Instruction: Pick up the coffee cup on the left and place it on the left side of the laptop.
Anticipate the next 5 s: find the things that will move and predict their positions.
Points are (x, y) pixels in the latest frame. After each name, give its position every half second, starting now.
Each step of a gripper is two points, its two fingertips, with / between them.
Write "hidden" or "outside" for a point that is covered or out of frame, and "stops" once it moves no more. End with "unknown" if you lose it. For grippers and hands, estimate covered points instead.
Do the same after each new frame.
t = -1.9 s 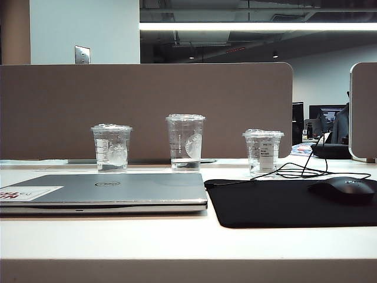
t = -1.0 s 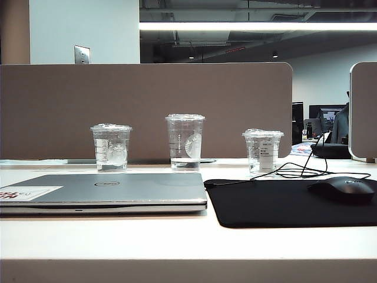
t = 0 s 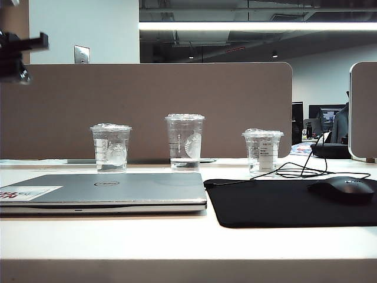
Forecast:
robot's left gripper: (30, 77)/(33, 77) (54, 101)/(56, 101) (86, 114)/(105, 111) (85, 143)/(122, 135) (90, 153)/(125, 146) (98, 152)/(132, 147) (99, 158)/(133, 155) (104, 157)/(136, 154) (106, 158)/(138, 155) (106, 156)/(138, 153) (108, 155)/(139, 151)

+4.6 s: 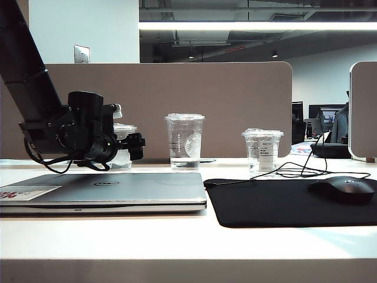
clear plastic lidded coffee cup: (117, 147) (118, 147) (119, 147) (122, 147) (122, 120) (120, 95) (80, 96) (38, 97) (3, 111) (0, 133) (1, 150)
robot's left gripper: (107, 153)/(139, 150) (108, 155)/(139, 151) (117, 154)/(134, 152) (119, 153)/(136, 151) (118, 123)/(136, 122) (117, 101)/(135, 99) (94, 96)/(113, 94) (41, 99)/(63, 96) outside/(19, 115) outside outside/(9, 160)

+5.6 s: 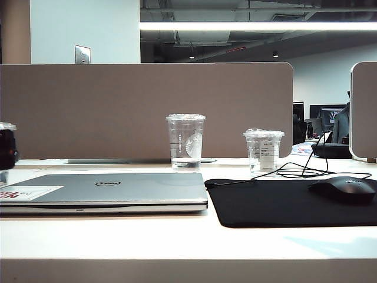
robot's left gripper: outside/(19, 156) outside/(7, 157) outside outside outside outside outside stops

